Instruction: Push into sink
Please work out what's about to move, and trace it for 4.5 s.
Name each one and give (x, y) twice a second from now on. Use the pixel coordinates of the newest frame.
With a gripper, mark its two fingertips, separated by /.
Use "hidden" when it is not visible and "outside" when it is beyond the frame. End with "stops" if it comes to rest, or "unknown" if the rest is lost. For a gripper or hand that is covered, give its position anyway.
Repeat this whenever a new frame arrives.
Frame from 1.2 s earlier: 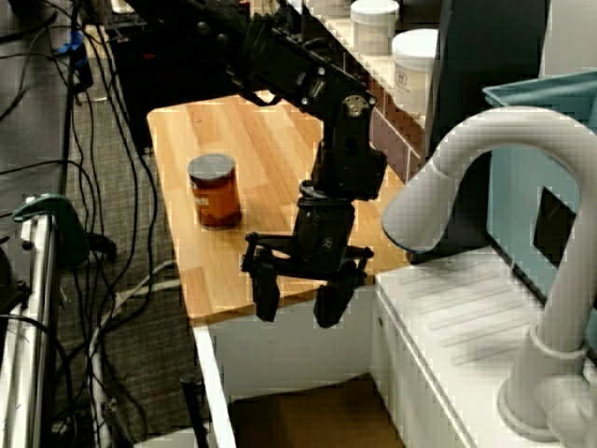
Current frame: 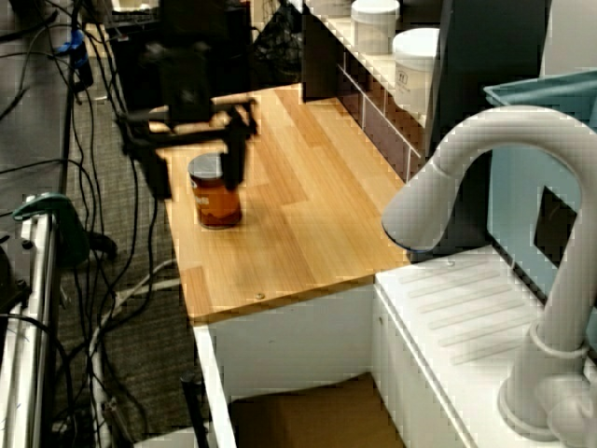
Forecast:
orange jar with grey lid: (215, 190) (215, 190) (215, 190) (215, 191) (217, 195) (220, 198) (239, 219) (276, 256) (319, 344) (363, 432)
black robot gripper: (162, 198)/(231, 188) (157, 133)/(211, 107) outside outside outside outside (204, 212)/(255, 198) (241, 267)/(297, 258) (245, 283)/(300, 277) (246, 297)/(302, 290)

